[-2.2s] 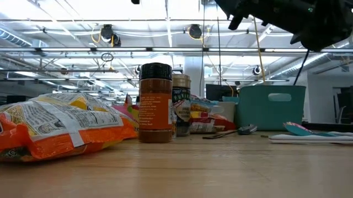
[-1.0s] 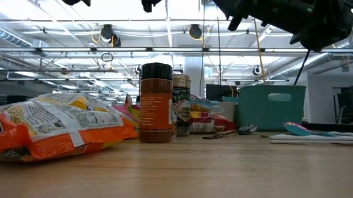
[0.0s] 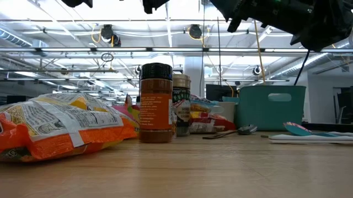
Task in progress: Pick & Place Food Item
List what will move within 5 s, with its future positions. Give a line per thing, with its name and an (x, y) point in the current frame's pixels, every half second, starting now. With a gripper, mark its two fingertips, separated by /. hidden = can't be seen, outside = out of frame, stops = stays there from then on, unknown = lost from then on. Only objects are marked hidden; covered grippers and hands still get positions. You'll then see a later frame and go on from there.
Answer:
small clear bottle with white label: hidden hidden hidden (133, 73) (130, 81) (126, 93) (122, 103) (123, 106) (123, 109) stops
robot's left gripper: outside outside outside (140, 53)/(146, 51) (128, 83)/(134, 82) (121, 93)/(128, 91) (121, 93)/(128, 92) (121, 105)/(129, 105) (119, 102)/(127, 102) (117, 65)/(125, 62) (98, 49)/(105, 44)
robot's right gripper: outside outside (211, 1)/(210, 21) (214, 8)/(213, 24) (214, 8)/(213, 25) (214, 8)/(213, 25) (214, 8)/(213, 25) (213, 8)/(213, 25) (213, 9)/(213, 25) (213, 10)/(213, 26) (213, 12)/(213, 28)

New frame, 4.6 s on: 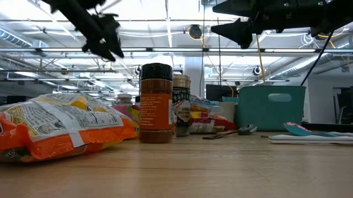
furikake jar with beige lid: (179, 106) (179, 106) (179, 106) (179, 106) (179, 106) (179, 106) (181, 79) (182, 52) (182, 40) (179, 36) (171, 24)
robot's left gripper: (114, 57)/(122, 53) (98, 55)/(105, 50) (95, 42)/(96, 33) (89, 33)/(89, 23) (95, 46)/(96, 38) (100, 52)/(102, 44) (105, 58)/(108, 49) (131, 47)/(128, 32) (158, 38)/(148, 18) (183, 47)/(180, 28) (185, 53)/(181, 34)
robot's right gripper: (213, 12)/(213, 28) (213, 13)/(213, 28) (214, 22)/(214, 37) (193, 19)/(193, 35) (176, 69)/(179, 74) (180, 79)/(182, 83) (182, 65)/(184, 71) (191, 20)/(191, 31) (191, 17)/(191, 29) (191, 16)/(191, 28) (182, 3)/(183, 16)

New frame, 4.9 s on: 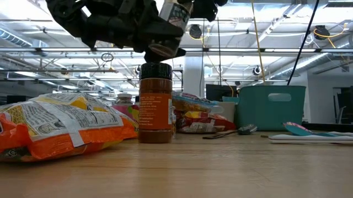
furikake jar with beige lid: (171, 25) (171, 20) (171, 14) (168, 11) (168, 12) (168, 12) (168, 13) (169, 7) (168, 4) (167, 3) (165, 1)
robot's left gripper: (185, 53)/(181, 34) (184, 52)/(182, 38) (182, 32)/(179, 19) (182, 29)/(181, 15) (182, 29)/(181, 15) (182, 29)/(181, 15) (181, 33)/(182, 20) (182, 23)/(183, 10) (181, 2)/outside (181, 2)/outside (181, 10)/outside
robot's right gripper: (183, 5)/(184, 17) (183, 3)/(183, 16) outside/(207, 10) outside/(201, 11) outside/(180, 19) (164, 7)/(168, 22) (165, 6)/(170, 21) outside/(178, 16) outside/(183, 5) outside outside

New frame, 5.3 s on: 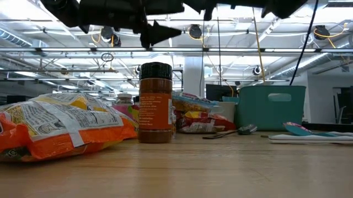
furikake jar with beige lid: hidden (190, 16) (179, 31) (177, 33) (176, 34) (170, 35) (150, 36) (153, 59) hidden hidden hidden
robot's left gripper: (181, 36)/(182, 15) (161, 34)/(159, 20) (167, 16)/outside (171, 27)/(163, 6) (174, 23)/(168, 2) (169, 27)/(168, 16) (149, 30)/(153, 26) (159, 66)/(164, 64) (156, 96)/(162, 94) (155, 101)/(162, 100) (154, 98)/(162, 97)
robot's right gripper: outside (195, 14)/(197, 26) (183, 27)/(186, 38) (180, 32)/(183, 42) (179, 30)/(182, 40) (180, 32)/(184, 43) (204, 0)/(204, 21) (204, 5)/(204, 23) (203, 8)/(203, 25) stops

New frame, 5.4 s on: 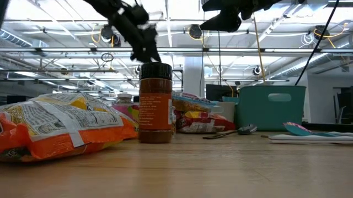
robot's left gripper: (156, 61)/(161, 56) (137, 45)/(139, 35) (136, 56)/(135, 41) (148, 56)/(145, 47) (159, 81)/(156, 76) (160, 91)/(158, 88) (162, 86)/(161, 85) (156, 37)/(157, 33) (152, 40)/(154, 37) (148, 60)/(152, 58) (145, 91)/(150, 90)
robot's right gripper: (204, 10)/(204, 26) (205, 12)/(204, 28) (205, 10)/(204, 28) (205, 8)/(205, 26) (205, 9)/(205, 26) (205, 9)/(205, 26) (207, 15)/(206, 31) stops

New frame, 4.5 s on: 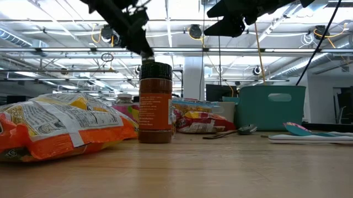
small greenish spice jar: (149, 64) hidden hidden (140, 109) (137, 110) (134, 110) stops
robot's left gripper: (148, 60)/(152, 58) (145, 91)/(150, 90) (142, 100)/(147, 99) (136, 98)/(141, 97) (136, 98)/(141, 98) (133, 97)/(138, 98) (132, 89)/(135, 88) (129, 60)/(130, 57) (109, 55)/(109, 52) (95, 51)/(94, 48) (90, 48)/(89, 44)
robot's right gripper: (209, 16)/(207, 32) (209, 16)/(207, 32) (209, 16)/(207, 32) (209, 16)/(207, 32) (209, 16)/(207, 32) (209, 16)/(207, 32) (209, 16)/(207, 32) (208, 15)/(207, 32) (205, 8)/(206, 30) (204, 5)/(205, 27) (204, 5)/(205, 27)

